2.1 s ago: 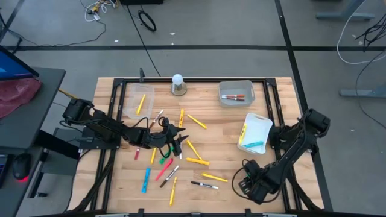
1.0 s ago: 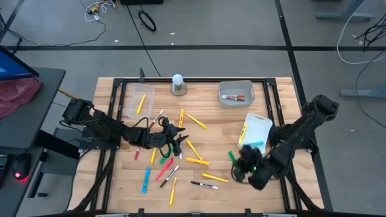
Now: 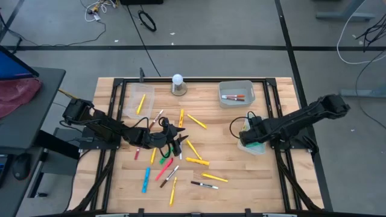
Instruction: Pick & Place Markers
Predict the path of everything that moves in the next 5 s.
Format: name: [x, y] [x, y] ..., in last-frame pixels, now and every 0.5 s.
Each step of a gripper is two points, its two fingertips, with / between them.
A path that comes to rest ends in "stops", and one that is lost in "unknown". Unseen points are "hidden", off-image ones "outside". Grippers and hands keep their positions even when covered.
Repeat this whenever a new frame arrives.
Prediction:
thin yellow marker: [154, 151] [154, 151] [154, 151] [154, 151] [154, 151] [154, 151] [153, 150] [151, 137] [143, 108] [140, 103] [138, 104]
robot's left gripper: [185, 129]/[188, 135] [185, 129]/[188, 135] [185, 129]/[188, 135] [175, 133]/[176, 141] [150, 154]/[152, 158] [149, 148]/[155, 153] [151, 149]/[154, 151] [155, 143]/[156, 144] [141, 105]/[142, 106] [140, 100]/[142, 100] [141, 103]/[143, 103]
robot's right gripper: [252, 134]/[254, 134] [250, 133]/[255, 131] [235, 128]/[242, 124] [204, 145]/[206, 136] [199, 154]/[201, 145] stops

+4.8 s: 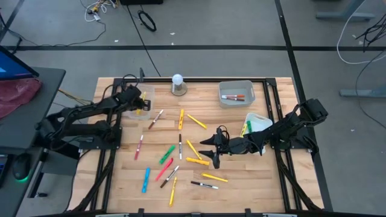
orange-yellow highlighter: [197, 161] [197, 161] [197, 161] [197, 161] [197, 161] [197, 161] [197, 161] [197, 161] [197, 161] [197, 162] [225, 153]
robot's left gripper: [141, 102]/[142, 102] [142, 104]/[144, 105] [140, 102]/[146, 103] [153, 101]/[156, 103] [164, 132]/[165, 135] [167, 137]/[169, 139] [171, 134]/[172, 136] stops
robot's right gripper: [199, 151]/[200, 143] [199, 151]/[200, 143] [198, 151]/[200, 142] [198, 150]/[200, 142] [199, 151]/[201, 142] [198, 142]/[200, 134] [207, 165]/[207, 156] [206, 165]/[206, 156] [205, 168]/[205, 159] [205, 164]/[205, 162] [222, 163]/[222, 161]

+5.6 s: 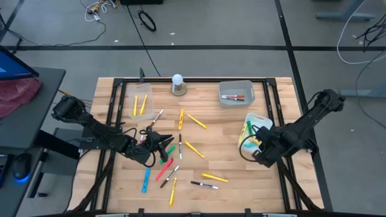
orange-yellow highlighter: [258, 142] hidden hidden hidden [257, 130] stops
white marker with crimson cap: [139, 148] [139, 148] [139, 148] [139, 148] [139, 148] [139, 147] [139, 147] [157, 145] [169, 145] [177, 146] [191, 135]
robot's left gripper: [173, 135]/[174, 138] [173, 135]/[174, 137] [173, 135]/[174, 137] [176, 151]/[177, 154] [152, 157]/[153, 160] [132, 148]/[139, 151] [136, 148]/[137, 148] [153, 145]/[155, 146] [180, 145]/[180, 147] stops
robot's right gripper: [263, 146]/[265, 144] [265, 140]/[267, 139] [259, 137]/[264, 133] [236, 133]/[241, 126] [218, 146]/[220, 137] [219, 147]/[221, 137] [219, 147]/[221, 137] [211, 144]/[214, 135] [186, 154]/[187, 144] [184, 147]/[185, 139] [185, 141]/[186, 140]

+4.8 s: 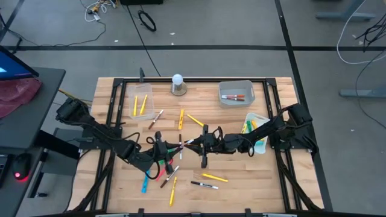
white marker with crimson cap: [182, 146] [208, 112] hidden hidden hidden [236, 96] stops
thin yellow marker: [197, 122] [197, 122] [197, 122] [197, 122] [197, 122] [197, 122] [197, 122] [196, 128] [194, 139] [192, 150] [191, 152]
robot's left gripper: [182, 144]/[183, 147] [180, 142]/[183, 149] [181, 143]/[184, 150] [181, 143]/[184, 150] [181, 143]/[184, 150] [181, 143]/[184, 150] [181, 143]/[184, 150] [181, 143]/[183, 150] [181, 143]/[183, 150] [187, 146]/[188, 154] [190, 147]/[191, 155]
robot's right gripper: [184, 145]/[185, 143] [209, 107]/[210, 107] [230, 91]/[230, 90] [235, 96]/[235, 94] [238, 92]/[239, 88] [211, 125]/[211, 123] [200, 136]/[201, 132] [202, 129]/[205, 124] [209, 133]/[209, 132] [202, 153]/[202, 151] [200, 154]/[200, 152]

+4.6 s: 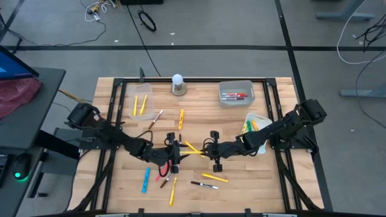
thin yellow marker: [191, 153] [191, 152] [191, 153] [169, 130] hidden [139, 106] stops
robot's left gripper: [189, 146]/[189, 154] [190, 148]/[191, 156] [192, 152]/[192, 154] [172, 129]/[172, 130] [140, 102]/[142, 103] [137, 100]/[138, 101] [135, 100]/[139, 102] [137, 95]/[144, 98] [161, 128]/[165, 134] [163, 146]/[167, 152] [162, 148]/[166, 154]
robot's right gripper: [200, 153]/[200, 152] [200, 153]/[200, 152] [200, 154]/[200, 152] [200, 149]/[200, 144] stops

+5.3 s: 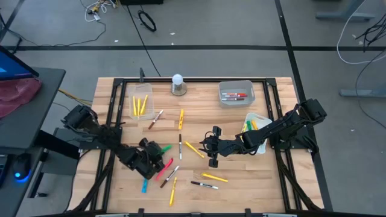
green highlighter: [162, 152] [175, 152] [187, 152] [202, 147] [217, 143] hidden hidden [245, 129] stops
robot's left gripper: [160, 148]/[162, 151] [177, 147]/[178, 150] [187, 149]/[188, 153] [187, 150]/[188, 154] [185, 143]/[188, 152] [186, 143]/[189, 153] [186, 143]/[189, 153] [186, 143]/[189, 153] [186, 143]/[189, 153] [175, 137]/[181, 144] [175, 136]/[183, 142]
robot's right gripper: [199, 149]/[200, 143] [198, 153]/[199, 147] [186, 157]/[187, 148] [187, 158]/[187, 153] [208, 147]/[208, 145] [253, 126]/[254, 124] [253, 127]/[255, 125] [251, 131]/[255, 127] [235, 134]/[239, 128] [212, 139]/[214, 132] [213, 143]/[215, 136]

